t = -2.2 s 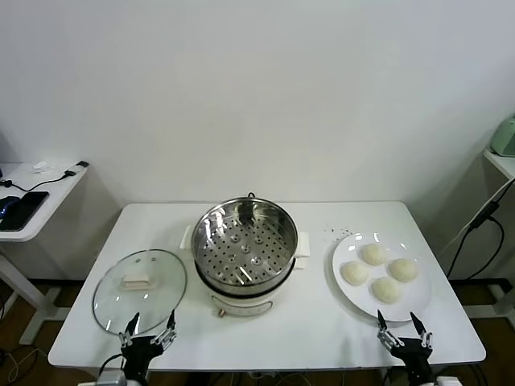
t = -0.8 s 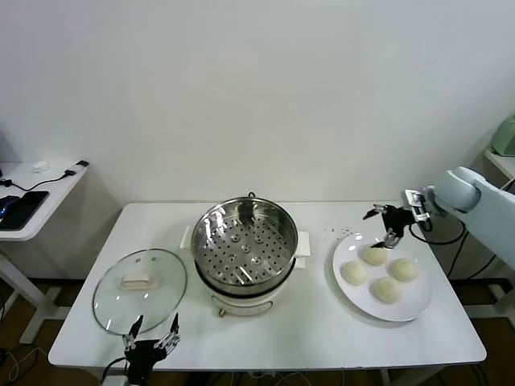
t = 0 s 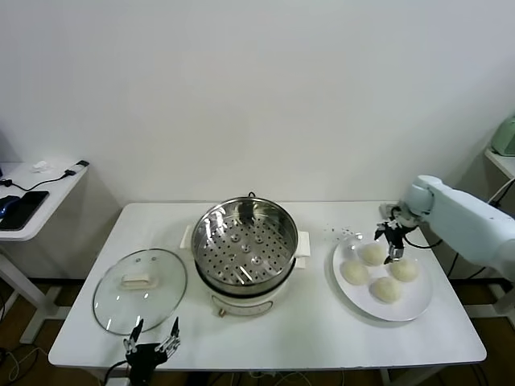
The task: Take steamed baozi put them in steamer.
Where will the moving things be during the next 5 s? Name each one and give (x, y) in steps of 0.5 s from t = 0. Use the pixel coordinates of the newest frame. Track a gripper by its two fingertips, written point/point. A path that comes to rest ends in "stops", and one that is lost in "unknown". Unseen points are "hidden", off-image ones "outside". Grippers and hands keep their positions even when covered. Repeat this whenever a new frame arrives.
white baozi: (373, 254) (373, 253) (363, 236) (327, 208) (268, 216) (250, 222) (247, 225) stops
robot's left gripper: (142, 317)/(176, 315) (145, 320)/(179, 318) (149, 319)/(183, 318) (156, 317)/(190, 317) (162, 318)/(196, 319) (161, 316)/(195, 317) (157, 311)/(192, 311) (150, 310)/(185, 310) (146, 307)/(181, 306) (147, 306)/(181, 305) (145, 310)/(180, 309)
robot's right gripper: (376, 242)/(384, 266) (373, 247)/(379, 266) (365, 225)/(372, 245) (291, 191)/(310, 208) (248, 216)/(272, 221) (237, 223)/(260, 227) (236, 219)/(263, 226) (249, 202)/(278, 212) (329, 199)/(354, 221) (368, 240)/(379, 268) (359, 256)/(365, 283)

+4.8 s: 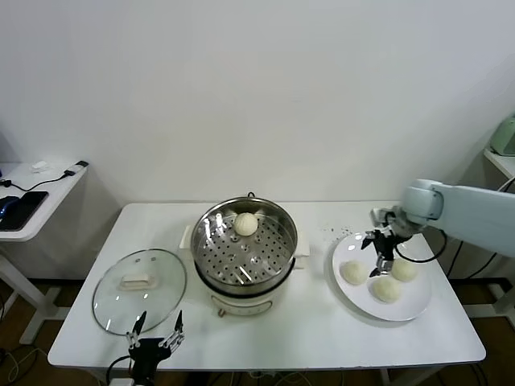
white baozi: (354, 273) (354, 273) (353, 257) (352, 241) (287, 210) (231, 225) (218, 242) stops
robot's left gripper: (145, 309)/(179, 308) (144, 312)/(179, 310) (145, 313)/(180, 311) (147, 309)/(182, 308) (151, 303)/(186, 302) (152, 306)/(187, 305) (152, 306)/(187, 306) (151, 305)/(186, 303) (148, 300)/(183, 298) (145, 299)/(180, 296) (145, 304)/(180, 301)
robot's right gripper: (362, 254)/(369, 281) (356, 260)/(360, 285) (355, 261)/(359, 282) (345, 221)/(351, 244) (274, 202)/(278, 227) (228, 218)/(230, 242) (219, 232)/(221, 256) (220, 230)/(223, 258) (278, 200)/(286, 227) (374, 229)/(383, 258) (392, 266)/(400, 294)

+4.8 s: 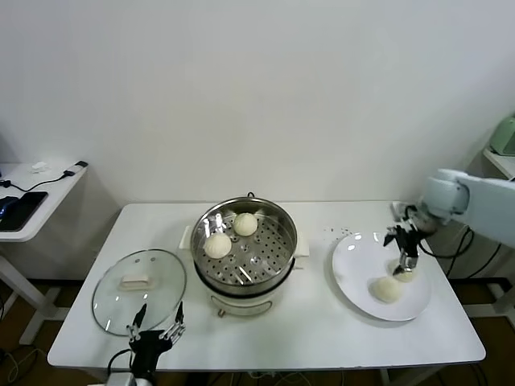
white baozi: (386, 289) (386, 289) (388, 289) (380, 262) (313, 214) (263, 242) (248, 260) (240, 270) stops
robot's left gripper: (145, 302)/(180, 299) (146, 306)/(181, 303) (146, 308)/(181, 306) (150, 307)/(185, 305) (149, 309)/(184, 308) (149, 314)/(185, 312) (147, 314)/(183, 312) (148, 315)/(184, 313) (150, 314)/(186, 312) (149, 308)/(184, 307) (147, 310)/(182, 308)
robot's right gripper: (389, 254)/(397, 282) (390, 275)/(396, 304) (385, 280)/(389, 302) (376, 251)/(382, 272) (294, 199)/(313, 218) (245, 250)/(271, 255) (231, 267)/(256, 269) (225, 271)/(257, 273) (233, 242)/(265, 249) (318, 189)/(340, 211) (387, 227)/(401, 254)

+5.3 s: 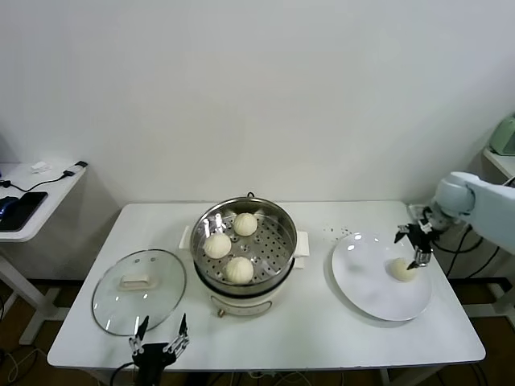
white baozi: (403, 269) (403, 269) (403, 269) (402, 258) (348, 211) (282, 215) (268, 238) (270, 245) stops
robot's left gripper: (147, 313)/(183, 311) (145, 317)/(182, 314) (145, 317)/(182, 314) (147, 315)/(183, 313) (154, 307)/(190, 306) (155, 306)/(191, 305) (156, 306)/(191, 305) (153, 305)/(188, 304) (149, 302)/(185, 301) (137, 290)/(173, 287) (127, 280)/(163, 276)
robot's right gripper: (398, 246)/(410, 273) (400, 256)/(409, 282) (401, 261)/(408, 283) (397, 249)/(403, 268) (339, 202)/(346, 224) (280, 209)/(286, 230) (269, 229)/(273, 250) (269, 237)/(274, 261) (257, 220)/(261, 249) (269, 149)/(256, 175) (339, 148)/(315, 166)

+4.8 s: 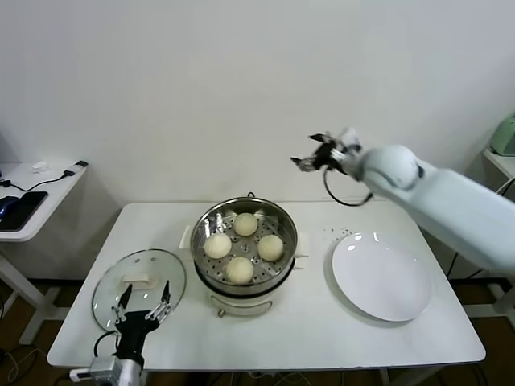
glass lid with white handle: (139, 292) (139, 292) (139, 292) (139, 292) (139, 292) (139, 292) (139, 292) (139, 291) (131, 285) (112, 273) (140, 256)
robot's left gripper: (130, 283)/(166, 279) (123, 280)/(159, 276) (108, 277)/(147, 275) (96, 274)/(133, 281) (112, 281)/(128, 297) (119, 270)/(130, 286) (121, 263)/(131, 279) (128, 266)/(135, 277) (130, 268)/(131, 270) (106, 256)/(108, 257) (90, 216)/(92, 218)
robot's right gripper: (314, 141)/(293, 163) (375, 173)/(346, 184) (389, 244)/(358, 248) (387, 279)/(356, 280) (385, 291)/(354, 291) (385, 291)/(353, 292) (385, 290)/(353, 291) (382, 287)/(350, 289) stops

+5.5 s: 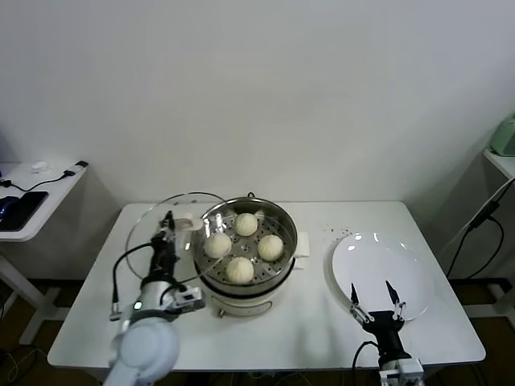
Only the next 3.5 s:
glass lid with white handle: (181, 238) (232, 239) (248, 243) stops
robot's left gripper: (166, 210)/(168, 212) (224, 210)/(225, 212) (242, 213)/(242, 215) (236, 214)/(237, 216) (234, 213)/(236, 220) (236, 209)/(249, 230) (168, 214)/(204, 226) (133, 256)/(167, 258)
robot's right gripper: (383, 283)/(349, 286) (391, 288)/(356, 290) (406, 289)/(370, 288) (410, 292)/(374, 290) (406, 291)/(370, 290) (403, 290)/(367, 289) (403, 285)/(367, 285) (406, 290)/(372, 289)

